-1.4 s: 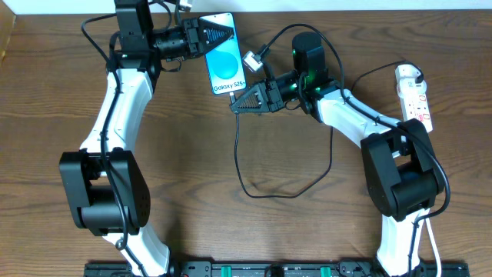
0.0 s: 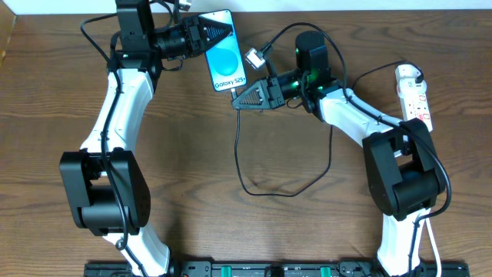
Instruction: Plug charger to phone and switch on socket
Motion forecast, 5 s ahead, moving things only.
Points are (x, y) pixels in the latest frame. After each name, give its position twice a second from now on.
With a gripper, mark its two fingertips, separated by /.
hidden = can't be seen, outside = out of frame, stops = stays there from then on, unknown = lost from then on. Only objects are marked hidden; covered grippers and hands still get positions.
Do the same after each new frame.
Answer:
blue-screen Galaxy smartphone: (222, 51) (223, 44) (223, 39) (223, 38) (226, 38) (228, 39) (228, 40) stops
left gripper: (232, 28)/(231, 34) (233, 21)/(232, 27) (233, 15)/(232, 22) (233, 15)/(232, 21) (236, 15)/(235, 21) (239, 15)/(238, 22) (239, 16)/(238, 23) stops

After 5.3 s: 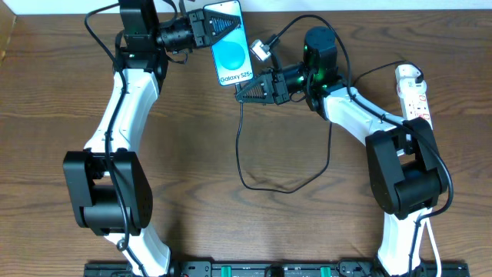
blue-screen Galaxy smartphone: (228, 43) (228, 45) (222, 48) (214, 51) (223, 69) (238, 97) (254, 103) (269, 109) (278, 113) stops
black charging cable: (308, 128) (308, 128) (306, 129) (305, 131) (309, 137) (314, 147) (322, 149) (330, 152) (335, 153) stops
left gripper: (240, 19)/(239, 25) (240, 21)/(239, 27) (234, 25)/(232, 30) (223, 29)/(222, 34) (230, 48)/(227, 53) (245, 80)/(241, 83) (260, 87)/(256, 90) (275, 93)/(270, 97) (284, 96)/(278, 101) (288, 93)/(273, 100) (287, 91)/(267, 99)
right gripper: (235, 95)/(239, 99) (237, 94)/(245, 89) (252, 79)/(263, 72) (283, 70)/(299, 85) (310, 82)/(331, 96) (329, 75)/(341, 80) stops

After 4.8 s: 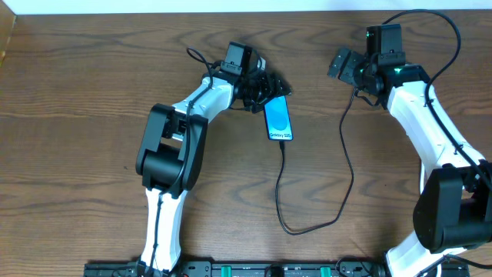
left gripper: (291, 92)/(269, 99) (282, 89)/(264, 100) (274, 89)/(257, 98) (244, 93)/(239, 106) (229, 75)/(231, 97) (221, 72)/(224, 98) (214, 72)/(218, 102) (216, 72)/(220, 102) stops
right gripper: (329, 74)/(341, 79) (329, 74)/(341, 79) (329, 74)/(341, 79) (329, 74)/(341, 79) (329, 74)/(341, 79) (329, 74)/(341, 79) (331, 71)/(343, 77) (342, 55)/(352, 66) (354, 40)/(362, 55) (447, 23)/(451, 42) (431, 61)/(441, 72)

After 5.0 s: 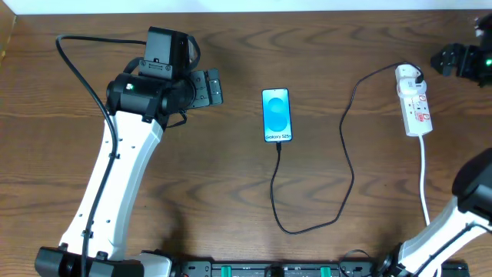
right gripper: (431, 61)/(441, 72) (410, 71)/(417, 78) (400, 77)/(407, 83) (397, 82)/(403, 87) (396, 83)/(402, 87) (394, 82)/(400, 87) (391, 82)/(397, 86) (391, 84)/(397, 88) (391, 83)/(397, 88) (390, 82)/(396, 87) (395, 81)/(401, 85)

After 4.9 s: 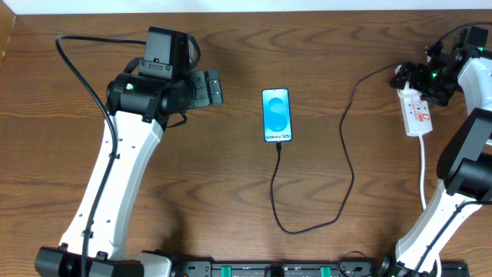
left gripper: (218, 71)/(222, 102) (218, 71)/(222, 102) (218, 71)/(222, 102) (218, 71)/(222, 102) (218, 71)/(222, 102) (220, 75)/(224, 105) (204, 81)/(226, 92) (175, 98)/(212, 94) (148, 123)/(188, 115) (133, 145)/(172, 133) (143, 162)/(178, 152)
right gripper: (390, 82)/(396, 87) (414, 74)/(424, 80) (435, 66)/(448, 73) (444, 63)/(457, 72) (450, 61)/(464, 70) stops

